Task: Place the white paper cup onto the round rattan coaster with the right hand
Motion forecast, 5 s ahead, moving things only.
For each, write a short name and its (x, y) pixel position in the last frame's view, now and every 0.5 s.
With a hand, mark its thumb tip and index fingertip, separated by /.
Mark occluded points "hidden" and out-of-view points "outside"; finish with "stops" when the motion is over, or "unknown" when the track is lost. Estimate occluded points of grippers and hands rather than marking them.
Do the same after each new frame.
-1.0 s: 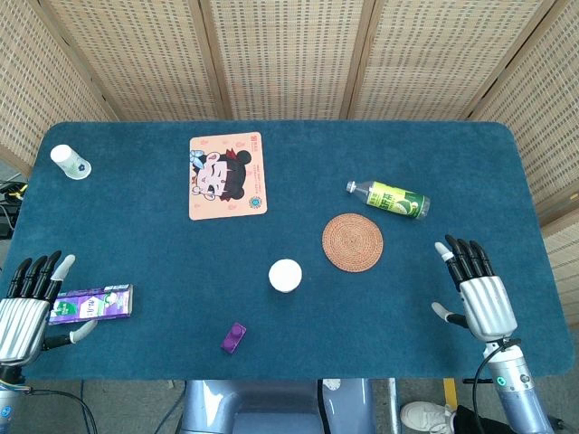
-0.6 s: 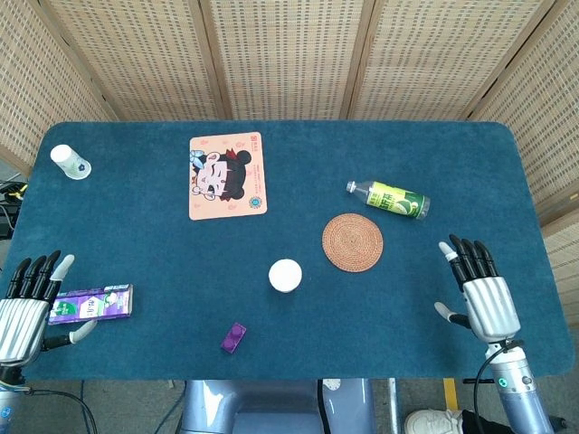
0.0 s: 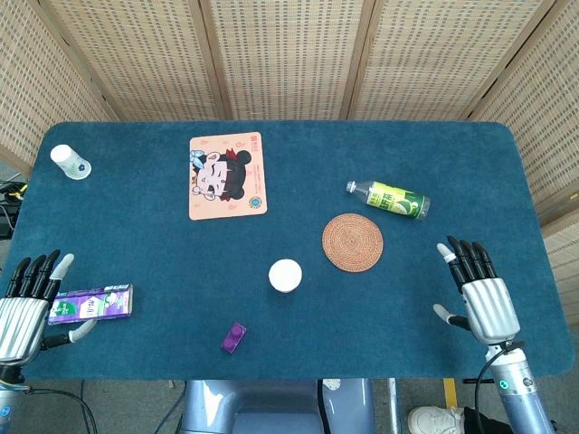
white paper cup: (285, 276) (285, 276) (285, 276) (285, 276) (285, 276) (291, 288) (314, 269) (344, 250) (353, 240) (352, 232) (354, 232)
left hand: (94, 321)/(71, 256) (92, 320)/(68, 254) (88, 319)/(64, 253) (83, 317)/(60, 252) (81, 316)/(59, 251) (86, 316)/(62, 253) (85, 316)/(62, 252) (89, 318)/(67, 254) (92, 317)/(71, 256) (91, 317)/(70, 256) (88, 316)/(66, 254)
right hand: (435, 306)/(439, 245) (399, 307)/(392, 245) (330, 308)/(304, 255) (293, 309)/(263, 260) (294, 302)/(269, 259) (299, 306)/(278, 272) (321, 286)/(301, 251) (352, 267)/(336, 232) (357, 258)/(345, 222) (359, 254)/(345, 211) (372, 258)/(356, 210)

